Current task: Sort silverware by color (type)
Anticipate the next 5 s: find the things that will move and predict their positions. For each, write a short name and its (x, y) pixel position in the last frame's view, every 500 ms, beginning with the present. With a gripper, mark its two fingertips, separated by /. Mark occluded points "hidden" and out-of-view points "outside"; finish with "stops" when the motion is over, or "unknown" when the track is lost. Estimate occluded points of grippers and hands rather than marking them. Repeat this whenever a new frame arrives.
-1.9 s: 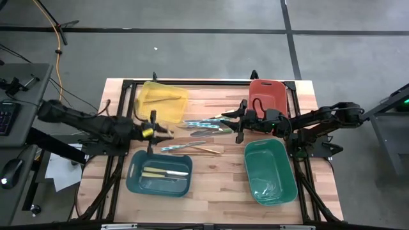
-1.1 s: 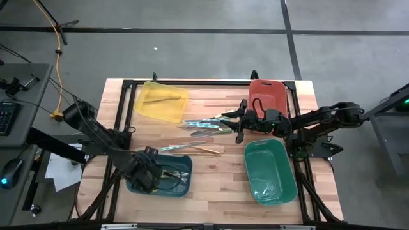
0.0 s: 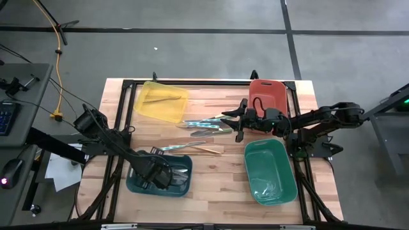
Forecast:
robot's left gripper: (152, 163)/(149, 169) (146, 156)/(144, 162) (167, 134)/(167, 142) (174, 125)/(174, 132) (174, 118)/(174, 124) stops
robot's right gripper: (221, 119)/(221, 114) (221, 119)/(221, 114) (221, 119)/(221, 114) (221, 119)/(221, 114) (220, 119)/(221, 114) (220, 120)/(221, 115) (220, 118)/(221, 114) (218, 105)/(220, 100) (224, 115)/(224, 111) stops

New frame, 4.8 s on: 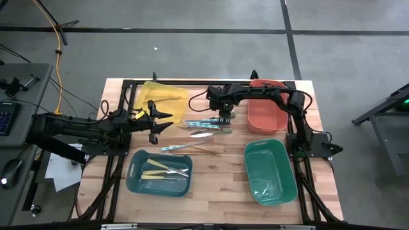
yellow-handled utensil: (217, 117) (216, 115) (215, 113) (215, 111) (216, 107) (213, 112) (210, 117) (207, 120) (207, 120) (205, 120) (200, 123)
robot's left gripper: (173, 116)/(174, 122) (173, 116)/(174, 122) (173, 116)/(174, 122) (173, 116)/(174, 122) (173, 116)/(174, 122) (173, 116)/(174, 123) (173, 117)/(173, 123) (173, 117)/(173, 123) (173, 117)/(173, 123) (177, 117)/(177, 124) (196, 119)/(196, 125)
robot's right gripper: (223, 114)/(223, 110) (224, 114)/(224, 110) (224, 115)/(224, 111) (225, 113)/(225, 112) (224, 106)/(224, 105) (211, 116)/(211, 114) (212, 127)/(213, 126) (209, 124)/(209, 123) (209, 124)/(209, 122) (206, 125)/(206, 123) (197, 129)/(197, 127)

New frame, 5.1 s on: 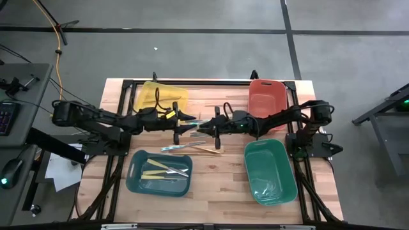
yellow-handled utensil: (199, 123) (197, 127) (188, 126) (181, 126) stops
robot's left gripper: (197, 119)/(197, 125) (198, 125)/(198, 131) (199, 126)/(199, 132) (199, 126)/(199, 132) (199, 126)/(199, 132) (195, 124)/(195, 131) (168, 125)/(169, 130) (166, 121)/(168, 126) (167, 121)/(168, 126) (169, 123)/(169, 128) (170, 127)/(171, 132)
robot's right gripper: (197, 129)/(197, 127) (197, 127)/(197, 127) (197, 127)/(197, 127) (197, 127)/(197, 127) (197, 127)/(197, 127) (201, 125)/(201, 125) (207, 122)/(207, 122) stops

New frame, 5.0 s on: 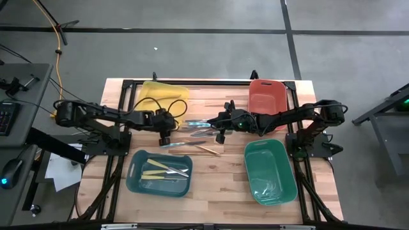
yellow-handled utensil: (181, 126) (178, 127) (178, 127) (178, 126) (177, 125) (177, 124) (177, 123) (179, 120) (185, 122) (190, 122) (194, 120)
robot's left gripper: (170, 127)/(171, 132) (171, 127)/(171, 132) (172, 125)/(171, 130) (172, 126)/(171, 132) (171, 128)/(171, 133) (171, 130)/(171, 131) (171, 129)/(171, 131) (177, 120)/(177, 121) (188, 121)/(189, 122) (191, 121)/(191, 122) (194, 120)/(194, 121)
robot's right gripper: (207, 121)/(207, 121) (207, 122)/(207, 122) (207, 122)/(207, 122) (207, 122)/(207, 122) (207, 122)/(207, 122) (207, 122)/(207, 122) (207, 122)/(207, 122) (208, 122)/(208, 122) (206, 124)/(206, 124) (198, 128)/(198, 128) (197, 131)/(198, 123)

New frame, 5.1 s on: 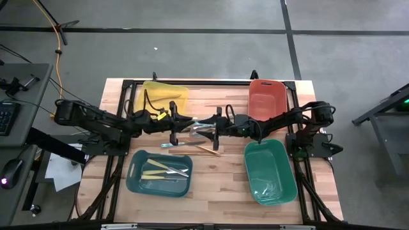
yellow-handled utensil: (194, 120) (195, 120) (185, 120) (176, 138) (167, 160) (161, 178) (164, 176) (167, 170) stops
robot's left gripper: (195, 120)/(195, 121) (196, 120)/(196, 121) (185, 119)/(185, 121) (186, 124)/(186, 125) (186, 140)/(186, 141) (178, 168)/(178, 169) (173, 169)/(173, 170) (173, 169)/(173, 171) (173, 167)/(172, 171) (186, 139)/(185, 145) (190, 121)/(190, 127)
robot's right gripper: (197, 131)/(198, 122) (197, 131)/(198, 123) (204, 125)/(206, 117) (213, 122)/(215, 116) (215, 116)/(215, 116) stops

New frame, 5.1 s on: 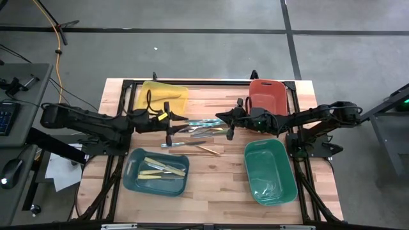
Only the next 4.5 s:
robot's right gripper: (216, 115)/(216, 115) (216, 114)/(216, 114) (216, 115)/(216, 115) (216, 116)/(216, 116) (216, 116)/(216, 116) (215, 122)/(215, 122) (214, 132)/(215, 127) (213, 137)/(213, 131) stops

